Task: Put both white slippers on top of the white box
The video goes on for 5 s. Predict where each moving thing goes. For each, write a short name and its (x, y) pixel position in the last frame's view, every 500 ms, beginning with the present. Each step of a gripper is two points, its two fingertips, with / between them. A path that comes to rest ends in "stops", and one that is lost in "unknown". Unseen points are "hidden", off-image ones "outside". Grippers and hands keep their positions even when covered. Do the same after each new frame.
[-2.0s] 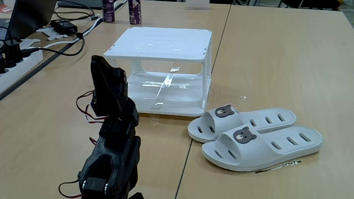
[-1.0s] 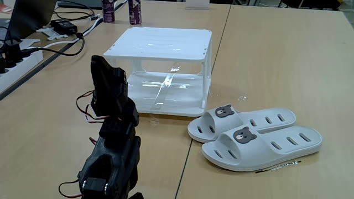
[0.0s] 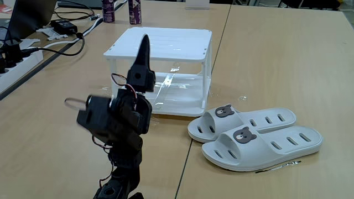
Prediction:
white slipper with bear: (242, 123) (242, 123) (242, 123) (243, 123) (246, 116) (250, 101) (254, 85) (221, 61) (131, 24) (117, 26) (129, 28)
gripper: (147, 34)/(147, 34) (168, 88)/(168, 88) (190, 99)/(188, 106) (208, 100)/(206, 111) (237, 100)/(234, 111) (247, 103)/(243, 114) (248, 98)/(248, 98) (245, 24)/(245, 24) outside (117, 6)/(117, 7) (134, 2)/(134, 2)

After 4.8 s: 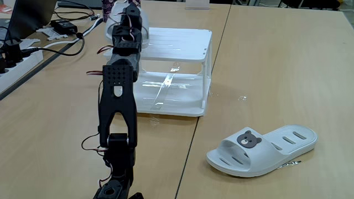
white slipper with bear: (127, 25) (131, 31) (134, 36) stops
gripper: (133, 4)/(133, 4) (141, 3)/(141, 4) (142, 12)/(139, 27) (143, 19)/(140, 34) (141, 16)/(137, 36) (199, 11)/(197, 28) (176, 67)/(176, 67) (194, 114)/(194, 114) (223, 145)/(223, 145) (226, 144)/(224, 148) (246, 137)/(242, 146)

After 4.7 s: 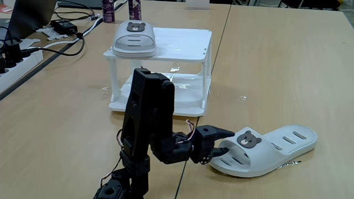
white slipper with bear: (262, 150) (264, 149) (265, 148) (271, 128) (261, 77) (211, 34) (191, 30) (190, 31) (184, 30) (186, 36) (184, 36)
gripper: (236, 135)/(232, 144) (255, 132)/(252, 141) (263, 129)/(261, 135) (279, 108)/(279, 108) (260, 44)/(260, 44) (194, 6)/(194, 7) (180, 7)/(180, 7) (185, 10)/(185, 11) (179, 9)/(179, 10) (179, 15)/(179, 15) (177, 15)/(175, 23)

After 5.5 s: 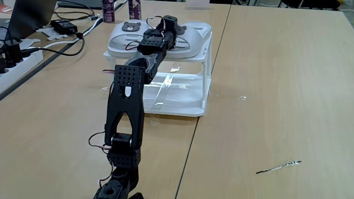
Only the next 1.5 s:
gripper: (176, 21)/(173, 32) (172, 18)/(169, 31) outside/(160, 3) outside

